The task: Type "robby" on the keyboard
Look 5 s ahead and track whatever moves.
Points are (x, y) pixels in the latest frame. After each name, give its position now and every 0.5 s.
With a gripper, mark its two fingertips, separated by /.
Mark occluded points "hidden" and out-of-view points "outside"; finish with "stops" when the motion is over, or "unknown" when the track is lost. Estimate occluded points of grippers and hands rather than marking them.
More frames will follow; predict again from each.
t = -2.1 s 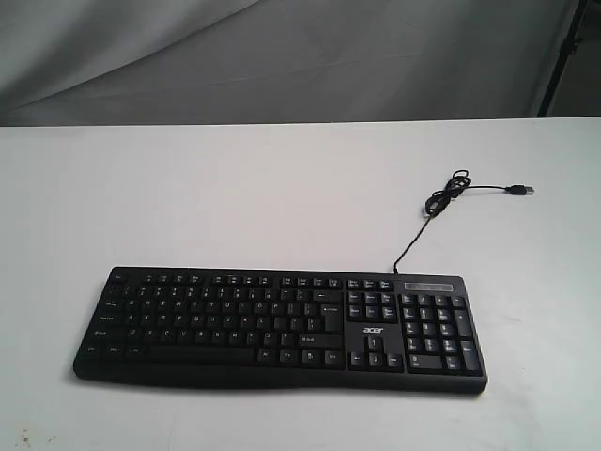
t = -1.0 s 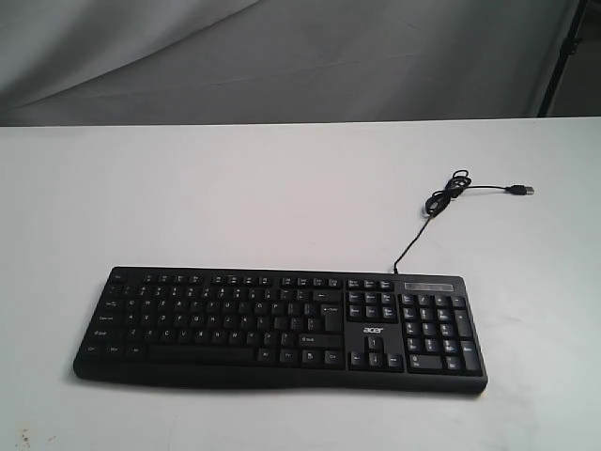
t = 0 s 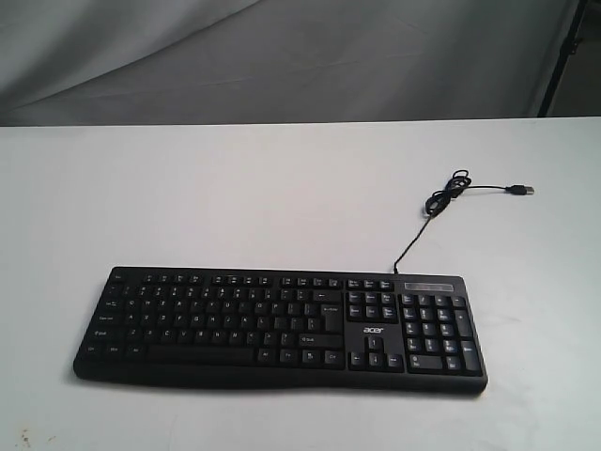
robot's right gripper: outside (319, 18)/(319, 18) (185, 157)/(185, 157) (159, 67)/(159, 67) (219, 25)/(219, 25) (195, 54)/(195, 54) (159, 211)/(159, 211) (167, 249)/(167, 249) (162, 270)/(162, 270) (168, 277)/(168, 277) (168, 286)/(168, 286)

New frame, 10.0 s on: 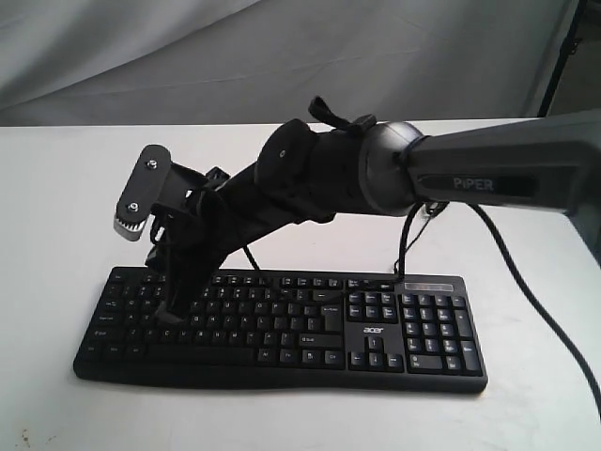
robot's right gripper: (151, 258)/(151, 258) (230, 275)/(230, 275) (242, 285)/(242, 285) (249, 291)/(249, 291) (252, 300)/(252, 300) (249, 294)/(249, 294) (215, 281)/(215, 281) (189, 314)/(189, 314) (190, 319)/(190, 319) (182, 324)/(182, 324) (187, 320)/(187, 320)

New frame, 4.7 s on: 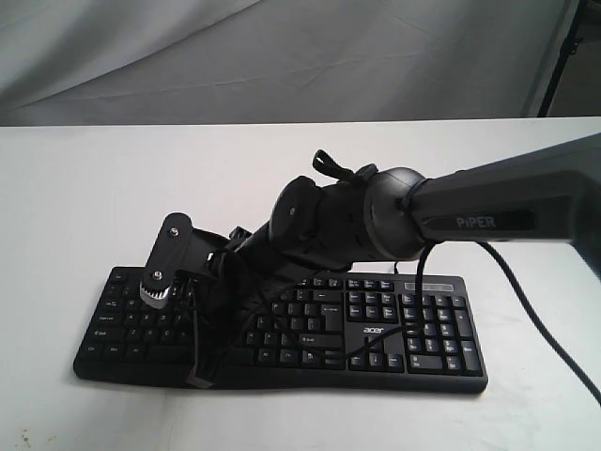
robot's right gripper: (184, 324)/(184, 324) (188, 323)/(188, 323) (190, 325)/(190, 325) (191, 328)/(191, 328) (182, 308)/(182, 308) (190, 329)/(190, 329) (182, 311)/(182, 311) (199, 292)/(199, 292) (186, 287)/(186, 287) (200, 289)/(200, 289) (202, 284)/(202, 284)

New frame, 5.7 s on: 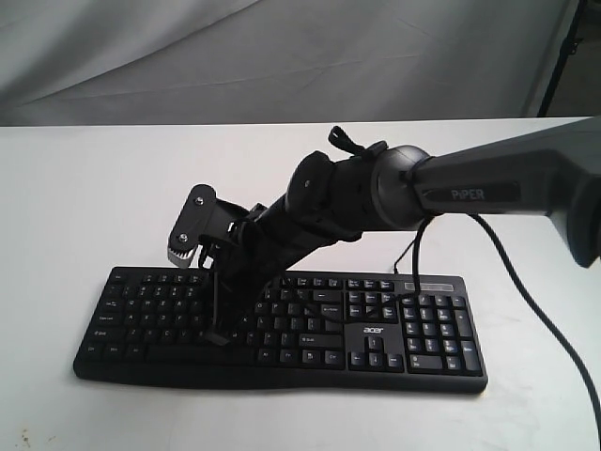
robot's right gripper: (205, 292)/(205, 292) (200, 296)/(200, 296) (201, 294)/(201, 294) (204, 300)/(204, 300) (194, 275)/(194, 275) (198, 207)/(198, 207) (334, 31)/(334, 31) (579, 24)/(579, 24) outside outside outside

